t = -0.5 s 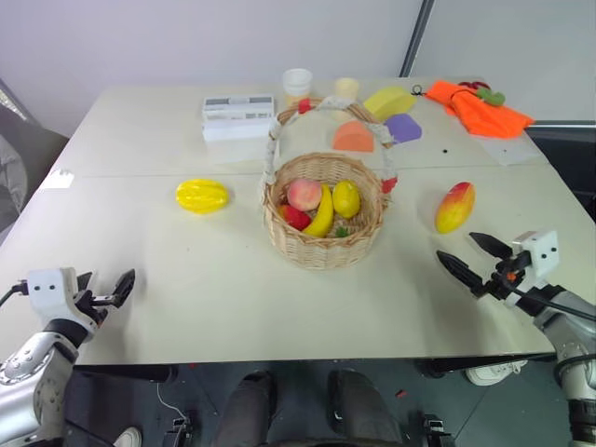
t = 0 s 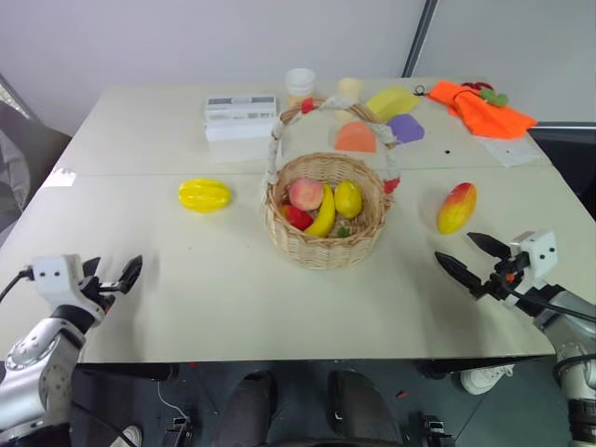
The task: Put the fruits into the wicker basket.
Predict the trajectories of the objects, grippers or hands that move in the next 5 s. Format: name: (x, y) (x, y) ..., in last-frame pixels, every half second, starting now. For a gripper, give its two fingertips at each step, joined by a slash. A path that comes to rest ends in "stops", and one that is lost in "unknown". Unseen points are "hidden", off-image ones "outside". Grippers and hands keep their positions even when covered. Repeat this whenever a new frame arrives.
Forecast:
yellow starfruit: (205, 196) (206, 195) (207, 194) (210, 193) (190, 175) (341, 187) (338, 220) (334, 229) stops
red and yellow mango: (457, 208) (459, 208) (461, 209) (464, 210) (461, 210) (461, 210) (457, 208) (428, 204) (380, 200) (332, 196) (318, 199)
left gripper: (101, 257)/(142, 255) (149, 217)/(181, 231) (198, 176)/(220, 208) (200, 181)/(217, 199) (171, 161)/(201, 181) (326, 167)/(349, 196) (300, 188)/(320, 225) (282, 193)/(303, 232) (266, 195)/(287, 234) (250, 197)/(270, 237) (257, 198)/(277, 239)
right gripper: (434, 251)/(467, 233) (409, 265)/(434, 234) (384, 278)/(401, 235) (366, 264)/(383, 213) (375, 252)/(394, 201) (391, 240)/(413, 202) (433, 201)/(456, 188) (411, 205)/(438, 187) (365, 212)/(392, 188) (320, 220)/(346, 189) (349, 246)/(373, 205)

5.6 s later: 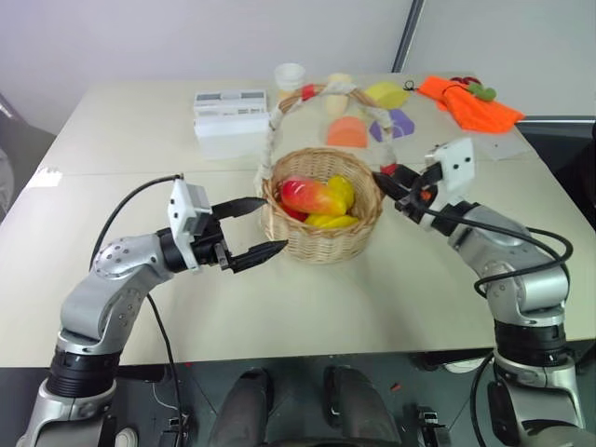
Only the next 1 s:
yellow starfruit: (332, 222) (380, 203) (430, 181)
red and yellow mango: (313, 197) (374, 181) (439, 163)
wicker basket: (323, 185) (380, 169) (440, 151)
small red fruit: (292, 210) (347, 189) (403, 163)
left gripper: (267, 201)/(289, 242) (241, 208)/(265, 242) (207, 215)/(235, 240)
right gripper: (372, 172)/(389, 165) (421, 179)/(445, 172) (471, 195)/(505, 185)

